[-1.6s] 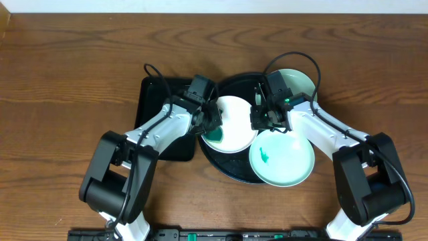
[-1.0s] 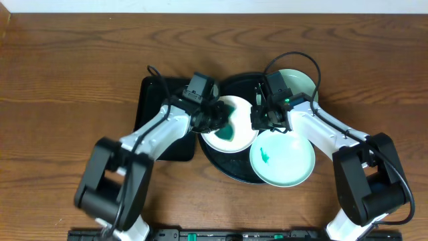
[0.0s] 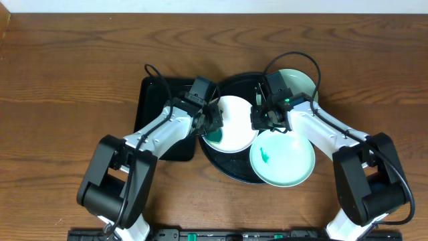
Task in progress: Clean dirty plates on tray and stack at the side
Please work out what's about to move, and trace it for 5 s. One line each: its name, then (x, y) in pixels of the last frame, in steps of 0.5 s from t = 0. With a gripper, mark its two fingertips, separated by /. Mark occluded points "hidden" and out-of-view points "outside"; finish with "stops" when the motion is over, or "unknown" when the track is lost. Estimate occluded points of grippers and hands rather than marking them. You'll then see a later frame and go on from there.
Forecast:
white plate: (229, 125) (229, 125) (229, 125) (229, 125) (229, 125) (229, 125) (229, 125) (229, 125) (229, 124) (233, 116) (233, 108)
green sponge: (215, 128) (219, 124) (223, 120) (209, 119) (167, 123) (149, 121) (148, 117) stops
robot's left gripper: (214, 124)/(215, 124) (221, 126)/(222, 125) (240, 125)/(241, 125) (217, 106)/(219, 106) (158, 117)/(159, 117) (144, 117)/(145, 116) (143, 112)/(145, 111) stops
robot's right gripper: (257, 120)/(257, 120) (257, 120)/(257, 120) (257, 120)/(257, 120) (255, 121)/(258, 120) (253, 121)/(258, 121) (254, 122)/(259, 122) (255, 123)/(259, 123) (257, 124)/(257, 124) (257, 125)/(257, 125) (263, 114)/(263, 114) (264, 111)/(264, 111)

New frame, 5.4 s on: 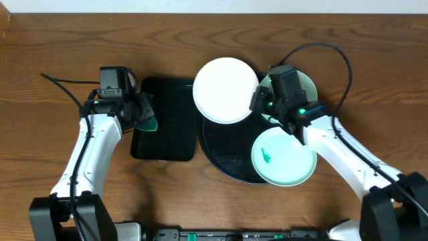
white plate: (226, 90) (199, 76) (181, 74) (173, 75) (168, 73) (168, 72) (169, 72) (171, 72) (175, 77) (181, 82) (186, 86)
robot's right gripper: (253, 95)/(253, 95) (227, 82)/(227, 82) (211, 74)/(211, 74) (201, 64)/(201, 64) (188, 59)/(188, 59) (188, 57)/(188, 57) (188, 57)/(188, 57) (188, 58)/(188, 58) (191, 63)/(191, 63) (193, 66)/(193, 66) (196, 70)/(196, 70)

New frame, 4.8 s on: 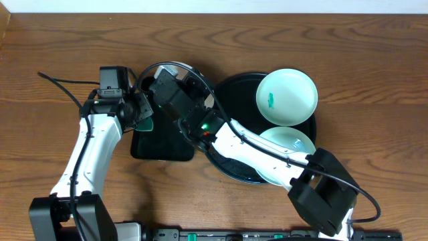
white plate: (185, 87) (187, 85) (190, 84) (194, 81) (207, 75) (250, 74) (320, 84) (349, 98) (353, 111) (350, 114) (348, 113)
robot's right gripper: (196, 70)/(196, 70) (197, 60)/(197, 60) (205, 69)/(205, 69) (211, 63)/(211, 63) (222, 65)/(222, 65) (284, 73)/(284, 73) (354, 92)/(354, 92) (399, 113)/(399, 113) (384, 127)/(384, 127) (373, 135)/(373, 135) (371, 133)/(371, 133)

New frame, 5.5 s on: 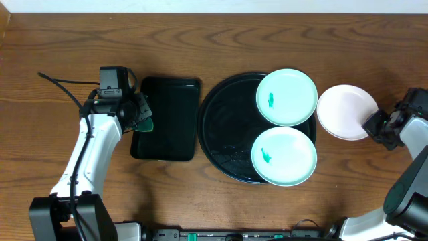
mint green plate: (284, 156) (284, 156) (284, 156) (284, 156) (284, 156) (284, 156) (284, 156) (284, 156) (284, 156) (270, 149) (254, 141)
green sponge: (144, 115) (146, 113) (152, 111) stops
robot's left gripper: (139, 111)/(140, 110) (142, 110)/(144, 109) (151, 109)/(153, 108) stops
robot's right gripper: (371, 130)/(371, 130) (368, 130)/(368, 130) (368, 130)/(368, 130) (366, 128)/(366, 128) (355, 129)/(369, 140) (344, 123)/(361, 135) (318, 146)/(333, 154) (310, 158)/(321, 164) (316, 160)/(318, 161) (299, 159)/(299, 159) (274, 145)/(274, 145)

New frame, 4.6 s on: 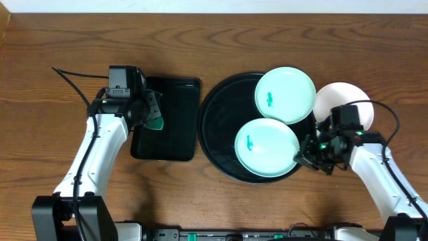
mint green plate: (267, 147) (251, 139) (239, 133) (243, 135) stops
robot's right gripper: (294, 158)/(294, 158) (271, 142)/(271, 142) (267, 143)/(267, 143) (271, 144)/(271, 144) (270, 148)/(291, 152) (279, 133)/(290, 135) (276, 138)/(285, 140) (274, 140)/(278, 141) (274, 141)/(277, 141) (271, 139)/(273, 139) (272, 139)/(272, 139)

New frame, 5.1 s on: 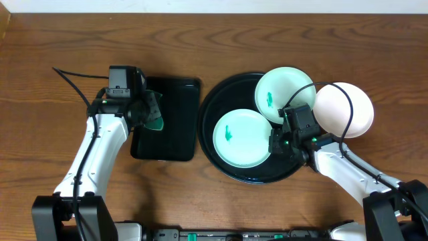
green sponge: (153, 111) (151, 112) (154, 114) (180, 111) (209, 118) (224, 124) (227, 128) (227, 128) (226, 131) (230, 131) (241, 132)
robot's left gripper: (152, 109)/(153, 108) (148, 108)/(150, 108) (150, 110)/(152, 109) (178, 100)/(179, 100) (211, 112)/(213, 112) (227, 120)/(229, 120) (228, 122)/(230, 122) (225, 124)/(227, 123) (226, 126)/(228, 126) (229, 128)/(231, 127) (240, 129)/(242, 129)

